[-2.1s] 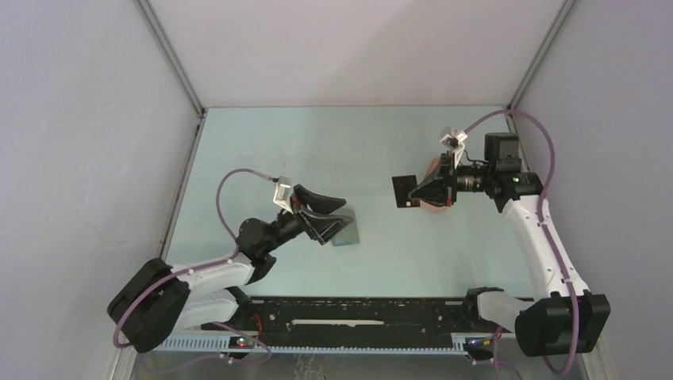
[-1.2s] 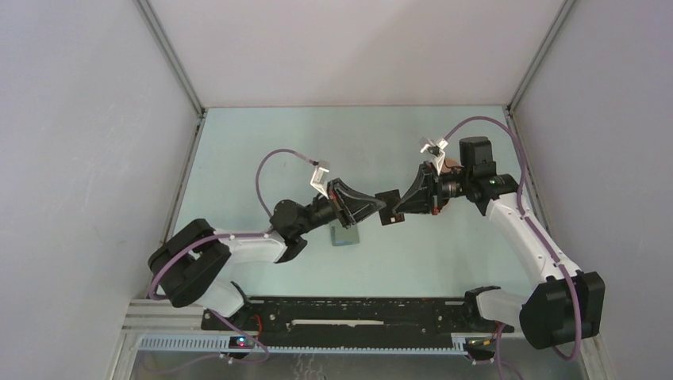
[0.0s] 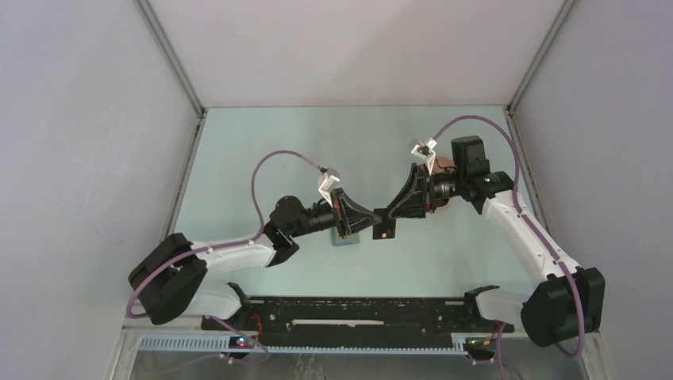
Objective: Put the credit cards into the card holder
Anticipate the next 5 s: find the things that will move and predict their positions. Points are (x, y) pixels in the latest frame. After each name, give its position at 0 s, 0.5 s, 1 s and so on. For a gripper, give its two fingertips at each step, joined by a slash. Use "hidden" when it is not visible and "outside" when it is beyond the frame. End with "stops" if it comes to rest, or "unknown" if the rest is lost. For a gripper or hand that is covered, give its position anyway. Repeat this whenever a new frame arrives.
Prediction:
black credit card: (384, 224) (383, 224) (381, 219) (380, 220) (380, 220) (381, 219) (387, 210) (394, 197) (374, 198) (380, 203) (384, 207)
green card holder with blue sleeves: (344, 227) (344, 227) (344, 227) (344, 227) (344, 227) (345, 226) (349, 227) (355, 228) (359, 228) (362, 225) (364, 224)
robot's left gripper: (382, 218)/(382, 218) (374, 212)/(378, 218) (338, 228)/(348, 232) (327, 241)/(342, 242) (334, 233)/(348, 234) (339, 230)/(353, 231) (362, 221)/(373, 223) (375, 227)/(383, 228) (374, 230)/(383, 231) (370, 227)/(380, 228) (354, 222)/(365, 223)
robot's right gripper: (388, 214)/(387, 208) (387, 212)/(387, 212) (383, 208)/(383, 208) (383, 209)/(383, 209) (383, 208)/(383, 208) (385, 207)/(385, 207) (395, 198)/(395, 198) (399, 187)/(399, 187) (379, 187)/(379, 187) (386, 193)/(386, 193) (386, 196)/(386, 196)

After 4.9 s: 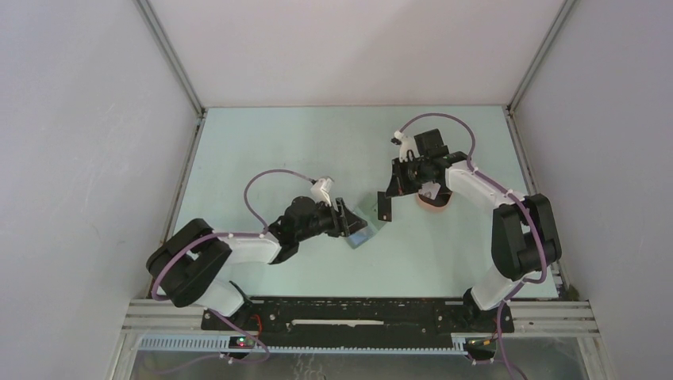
black credit card: (384, 207) (384, 208) (384, 209) (382, 209) (389, 203) (393, 202) (394, 201) (399, 196) (402, 190) (398, 199) (394, 202)
green card holder with blue sleeves: (364, 224) (364, 224) (364, 224) (364, 221) (368, 215) (374, 215) (375, 215) (377, 214) (379, 213) stops
robot's left gripper: (356, 221)/(366, 222) (346, 226)/(358, 225) (350, 228)/(357, 227) (360, 219)/(360, 219) (366, 216)/(371, 217) (378, 213)/(388, 215) (379, 204)/(388, 205) (378, 207)/(385, 207) (380, 206)/(386, 206) (378, 206)/(385, 206) (366, 210)/(374, 211)
robot's right gripper: (386, 196)/(386, 196) (385, 197)/(385, 197) (385, 197)/(385, 197) (384, 197)/(384, 197) (392, 191)/(392, 191) (397, 191)/(397, 191) (398, 190)/(398, 190) (403, 186)/(403, 186) (404, 176)/(404, 176) (400, 191)/(400, 191) (396, 191)/(396, 191)

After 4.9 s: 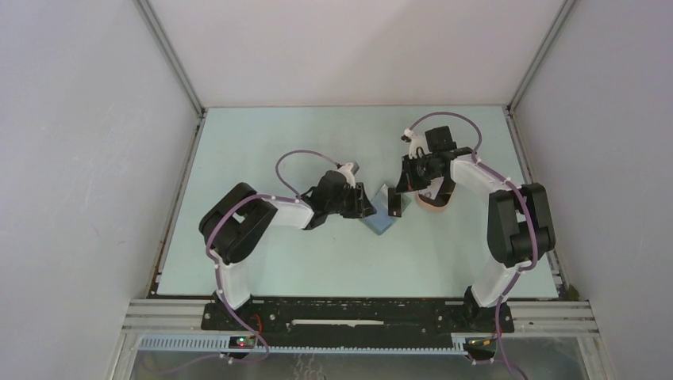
black credit card: (394, 202) (392, 204) (390, 210) (384, 212) (383, 216) (384, 219) (382, 223) (378, 226) (378, 227) (379, 227) hidden
green card holder with blue sleeves: (384, 210) (384, 211) (378, 216) (372, 218) (377, 220) (382, 222) (385, 224) stops
robot's left gripper: (367, 210)/(375, 210) (361, 214)/(370, 214) (347, 224)/(359, 224) (346, 232)/(357, 229) (356, 224)/(363, 221) (356, 216)/(364, 215) (358, 216)/(363, 215) (360, 215)/(364, 215) (351, 219)/(362, 218) (359, 226)/(381, 230) (364, 220)/(391, 227)
robot's right gripper: (396, 192)/(396, 192) (396, 192)/(396, 192) (394, 199)/(394, 199) (386, 200)/(386, 200) (385, 204)/(385, 204) (387, 208)/(387, 208) (385, 213)/(385, 213) stops

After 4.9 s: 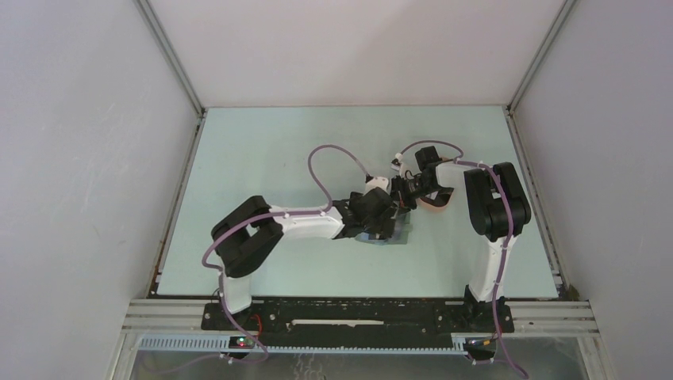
robot's left gripper: (364, 221)/(390, 227) (362, 220)/(387, 226) (363, 221)/(383, 226) (362, 220)/(383, 226) (358, 223)/(382, 230) (340, 219)/(367, 227) (352, 223)/(364, 225) (361, 230)/(371, 230) (365, 232)/(373, 231) (370, 230)/(377, 229) (394, 225)/(401, 224)
robot's right gripper: (381, 216)/(381, 216) (381, 216)/(381, 216) (382, 212)/(384, 213) (387, 202)/(388, 202) (381, 215)/(381, 215) (381, 220)/(381, 220) (382, 220)/(382, 220) (382, 220)/(382, 220) (382, 220)/(382, 220) (383, 215)/(384, 215) (414, 182)/(415, 182)

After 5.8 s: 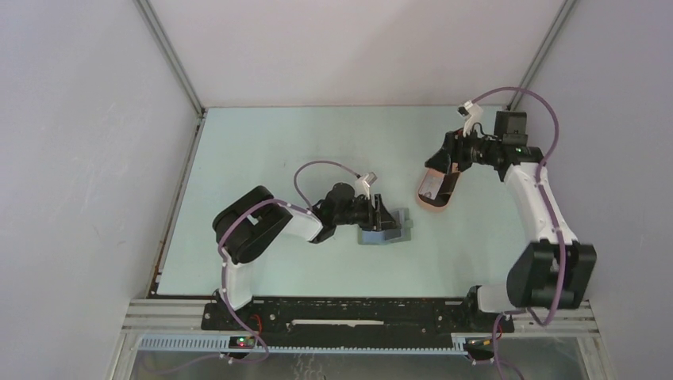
robot's left gripper: (392, 224)/(400, 225) (384, 212)/(393, 216) (351, 204)/(365, 214) (317, 204)/(338, 218) (312, 209)/(333, 222) stops
robot's right gripper: (427, 163)/(439, 157) (427, 183)/(442, 170) (442, 192)/(444, 172) (440, 198)/(440, 181) (442, 196)/(441, 180) (445, 193)/(443, 178) (444, 189)/(442, 179) (444, 184)/(443, 180) (443, 181)/(442, 177) (442, 181)/(440, 172) (436, 179)/(440, 168)

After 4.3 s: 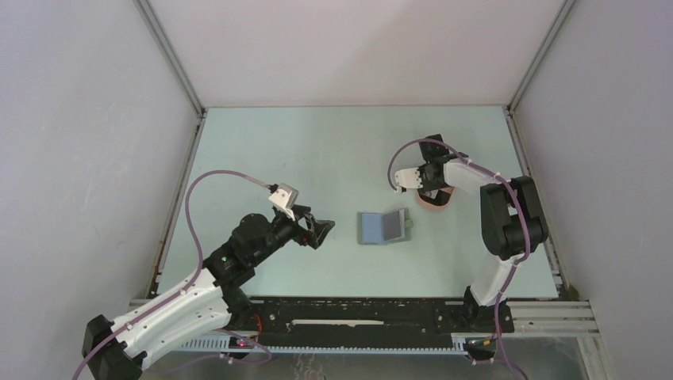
robot's right gripper: (443, 181)/(441, 174) (440, 181)/(439, 171) (441, 160)/(450, 154) (436, 179)/(449, 175) (431, 183)/(447, 177) (434, 181)/(446, 177) (441, 179)/(447, 177) (438, 177)/(454, 171) (435, 178)/(452, 172) (434, 178)/(444, 174) (437, 177)/(445, 175)

